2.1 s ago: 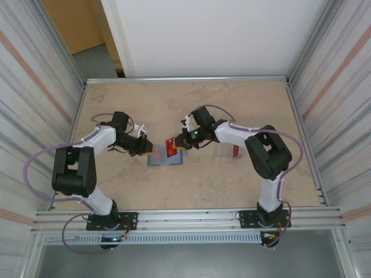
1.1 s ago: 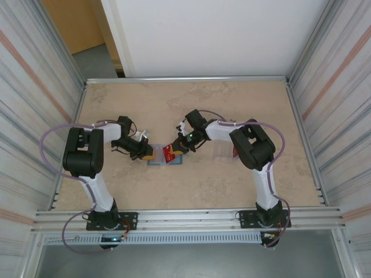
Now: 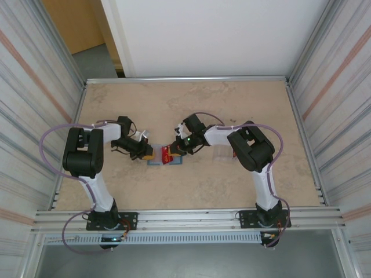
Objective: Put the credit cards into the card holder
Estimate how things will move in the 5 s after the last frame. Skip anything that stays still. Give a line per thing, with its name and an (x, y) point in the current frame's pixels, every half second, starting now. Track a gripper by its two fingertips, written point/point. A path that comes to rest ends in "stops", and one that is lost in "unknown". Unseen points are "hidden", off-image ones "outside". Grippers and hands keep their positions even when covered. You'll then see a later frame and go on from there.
red credit card: (167, 155) (166, 153) (165, 153) (165, 153) (166, 154) (165, 154) (162, 154) (160, 155) (158, 155) (160, 156) (162, 156)
robot's right gripper: (169, 154)/(169, 154) (167, 153)/(167, 153) (166, 153)/(166, 153) (166, 153)/(167, 154) (167, 154)/(170, 154) (166, 154)/(169, 155) (162, 154)/(166, 155) (162, 155)/(167, 156) (160, 156)/(164, 156) (166, 157)/(168, 157) (168, 157)/(169, 157)

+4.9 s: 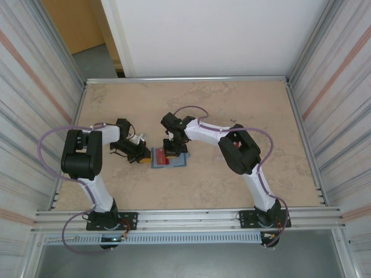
blue card holder: (169, 157) (169, 157) (169, 157) (169, 157) (170, 157) (170, 157) (172, 155) (173, 154) (175, 154) (177, 155) (179, 155)
robot's left gripper: (152, 160)/(152, 160) (152, 160)/(153, 160) (154, 160)/(154, 160) (154, 160)/(154, 160) (151, 159)/(155, 157) (148, 162)/(158, 156) (154, 160)/(162, 153) (166, 158)/(172, 152) (174, 153)/(178, 149) (175, 152)/(179, 148) (178, 157)/(182, 153)
robot's right gripper: (168, 157)/(169, 157) (171, 154)/(171, 154) (170, 157)/(170, 157) (168, 157)/(168, 157) (176, 149)/(180, 149) (181, 151)/(188, 151) (184, 154)/(189, 154) (185, 154)/(189, 154) (185, 154)/(189, 154) (185, 154)/(189, 154) (188, 154)/(191, 154)

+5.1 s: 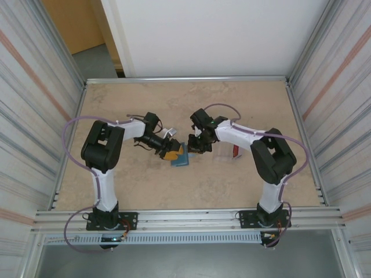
blue card holder: (179, 155) (180, 155) (180, 155) (181, 155) (179, 138) (178, 122) (176, 109) (178, 107) (179, 107) stops
robot's left gripper: (178, 158)/(183, 153) (178, 158)/(181, 156) (174, 155)/(179, 152) (172, 159)/(178, 156) (177, 159)/(178, 159) (177, 151)/(177, 151) (169, 113)/(169, 113) (170, 116)/(170, 116) (173, 115)/(173, 115) stops
robot's right gripper: (190, 152)/(191, 152) (183, 150)/(183, 150) (184, 151)/(184, 151) (185, 150)/(185, 150) (186, 150)/(186, 150) (187, 139)/(194, 140) (193, 122)/(206, 120) (186, 122)/(196, 117) (182, 123)/(187, 120) (182, 123)/(190, 118) (183, 121)/(184, 119)

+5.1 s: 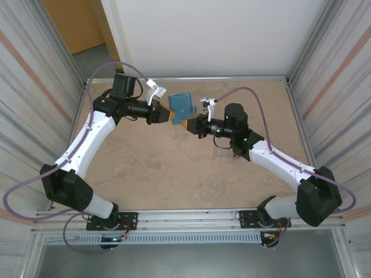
blue card holder: (181, 108) (182, 108) (177, 110) (172, 114) (173, 120) (173, 125) (174, 126) stops
robot's left gripper: (174, 114)/(175, 116) (168, 109)/(169, 113) (174, 105)/(173, 106) (171, 109)/(171, 109) (173, 117)/(172, 117) (175, 120)/(174, 121) (175, 119)/(174, 120) (176, 121)/(175, 122) stops
robot's right gripper: (183, 121)/(184, 120) (183, 120)/(184, 120) (176, 123)/(176, 123) (186, 130)/(187, 126) (196, 125)/(197, 122) (185, 133)/(185, 130) (201, 132)/(201, 129) (188, 132)/(188, 129) (188, 130)/(188, 127) (183, 129)/(183, 127) (179, 128)/(180, 126)

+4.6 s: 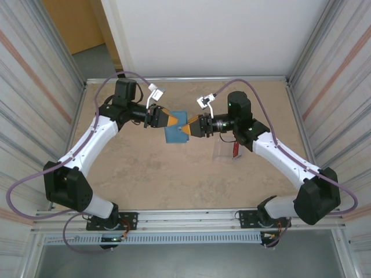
blue card holder: (176, 127) (177, 126) (177, 126) (177, 126) (177, 127) (177, 127) (176, 127) (176, 126) (176, 126) (177, 127) (177, 141)
robot's right gripper: (182, 129)/(183, 127) (179, 128)/(180, 126) (178, 125)/(179, 123) (178, 127)/(179, 124) (187, 126)/(188, 124) (184, 129)/(184, 128) (183, 128)/(183, 127) (182, 127)/(182, 127) (179, 128)/(181, 127) (189, 132)/(191, 130) (194, 141)/(197, 132)

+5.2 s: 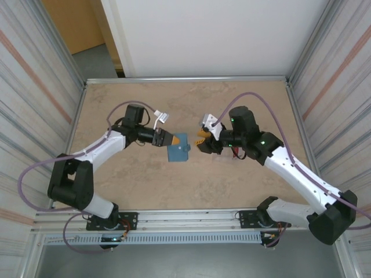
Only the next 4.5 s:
blue card holder: (177, 147) (174, 163) (173, 167) stops
robot's left gripper: (179, 142)/(179, 142) (175, 162)/(176, 161) stops
robot's right gripper: (195, 143)/(197, 135) (190, 163)/(190, 161) (185, 168)/(185, 164) (181, 167)/(181, 166) (178, 167)/(178, 167) (178, 164)/(178, 164) (177, 163)/(177, 163) (177, 164)/(177, 164) stops

